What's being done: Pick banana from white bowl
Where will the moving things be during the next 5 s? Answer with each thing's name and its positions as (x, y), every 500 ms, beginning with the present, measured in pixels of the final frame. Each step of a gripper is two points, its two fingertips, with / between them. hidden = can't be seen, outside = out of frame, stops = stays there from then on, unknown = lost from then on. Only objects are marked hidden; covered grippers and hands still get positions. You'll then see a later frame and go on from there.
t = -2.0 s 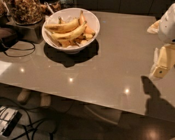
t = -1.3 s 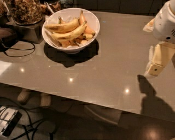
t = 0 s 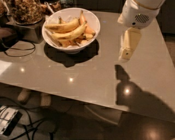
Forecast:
robot gripper: (123, 61)/(123, 46) (115, 54)/(115, 40) (111, 51)/(110, 36) (100, 45)/(100, 31) (91, 41)/(91, 28) (83, 38)/(83, 26) (75, 35)/(75, 24) (72, 36)/(72, 24) (70, 36)/(70, 24) (69, 37)/(69, 25) (70, 40)/(70, 27)

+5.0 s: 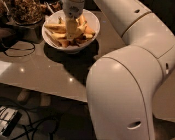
robot gripper: (70, 40)/(70, 27) (71, 40)/(71, 28) (71, 40)/(72, 29) (71, 41)/(72, 29) (71, 41)/(72, 29) (73, 45)/(73, 29) (75, 47)/(75, 30) (75, 48)/(76, 31) (75, 44)/(75, 30) (74, 41)/(75, 30) (73, 40)/(74, 29)

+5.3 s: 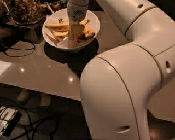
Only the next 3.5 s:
long yellow banana: (71, 31) (69, 31) (66, 31) (68, 28) (74, 24) (67, 27) (61, 30) (55, 33)
robot gripper: (73, 40)/(74, 29) (72, 40)/(72, 29) (70, 40)/(71, 29) (71, 37)/(72, 26) (76, 34)/(77, 24) (71, 37)/(71, 26) (65, 40)/(66, 28) (59, 42)/(60, 31)

